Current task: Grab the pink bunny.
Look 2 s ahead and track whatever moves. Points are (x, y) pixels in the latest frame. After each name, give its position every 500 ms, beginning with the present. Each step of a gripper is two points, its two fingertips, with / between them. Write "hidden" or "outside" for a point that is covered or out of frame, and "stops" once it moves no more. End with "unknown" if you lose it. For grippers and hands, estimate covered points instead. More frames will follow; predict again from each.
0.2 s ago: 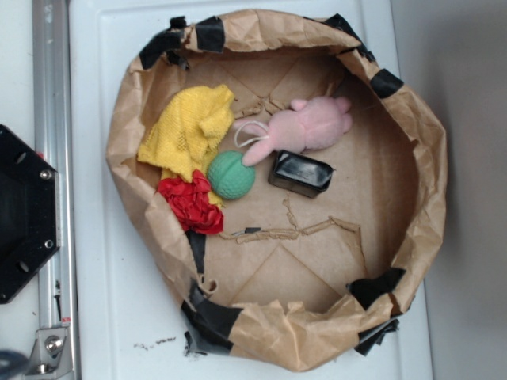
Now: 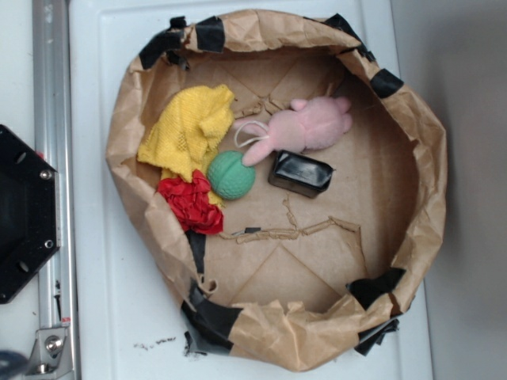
pink plush bunny: (299, 129) (299, 129) (299, 129) (300, 132) (301, 141)
black box: (300, 174) (300, 174) (300, 174) (300, 179) (298, 192)
robot's right gripper: outside (105, 142)/(118, 245) (248, 114)/(287, 181) (284, 88)/(333, 138) (296, 134)/(321, 179)

